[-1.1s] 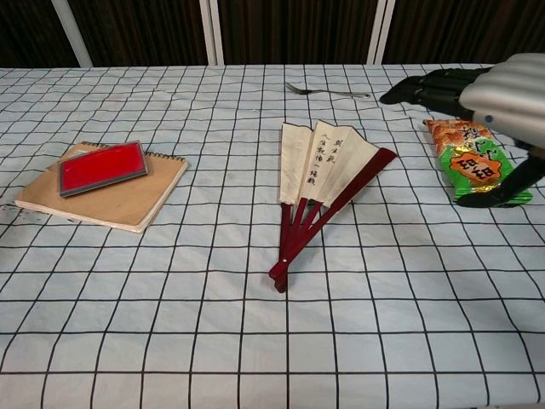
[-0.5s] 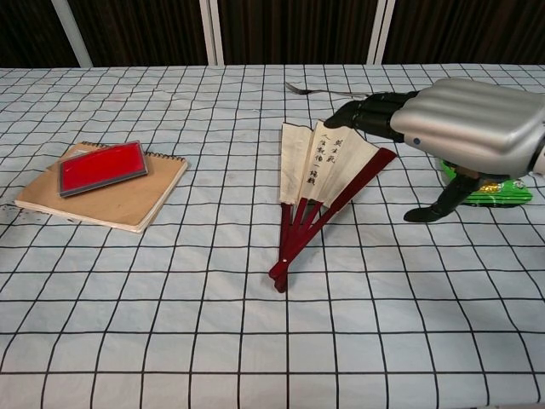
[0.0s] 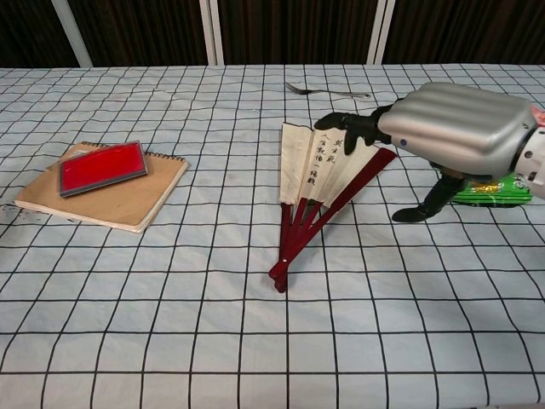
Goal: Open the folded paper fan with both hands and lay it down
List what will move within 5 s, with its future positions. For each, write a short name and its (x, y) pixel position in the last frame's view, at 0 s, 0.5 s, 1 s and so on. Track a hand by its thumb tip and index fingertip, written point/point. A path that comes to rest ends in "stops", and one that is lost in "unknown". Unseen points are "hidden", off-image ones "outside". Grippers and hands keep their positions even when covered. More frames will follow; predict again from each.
paper folding fan with dark red ribs: (322, 183) (322, 183) (322, 184) (327, 187) (329, 184) (316, 150) (296, 89) (256, 66) (221, 40) (199, 36) (197, 38)
right robot hand: (393, 217)/(315, 126) (359, 224)/(318, 184) (333, 230)/(308, 205) (335, 232)/(319, 215) (329, 217)/(320, 209) (311, 157)/(302, 146) (285, 46)/(278, 30) (279, 3)/(273, 0) outside outside outside
left robot hand: outside outside outside outside outside outside outside outside (81, 103)/(99, 31) (142, 106)/(142, 52) (166, 102)/(155, 66)

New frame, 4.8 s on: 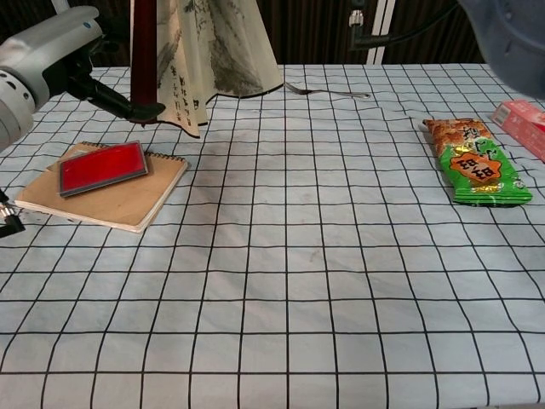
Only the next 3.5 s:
paper folding fan with dark red ribs: (198, 38) (197, 38) (210, 34) (257, 33) (284, 25) (265, 75) (241, 132) (240, 177)
right robot hand: outside outside outside outside outside outside (439, 20)/(443, 0) (438, 43)/(452, 5)
left robot hand: (164, 107)/(153, 58) (161, 93)/(150, 72) (125, 63)/(115, 47) (91, 14)/(85, 2) (101, 7)/(91, 1) (103, 19)/(91, 6) (92, 57)/(106, 41) (45, 118)/(61, 52)

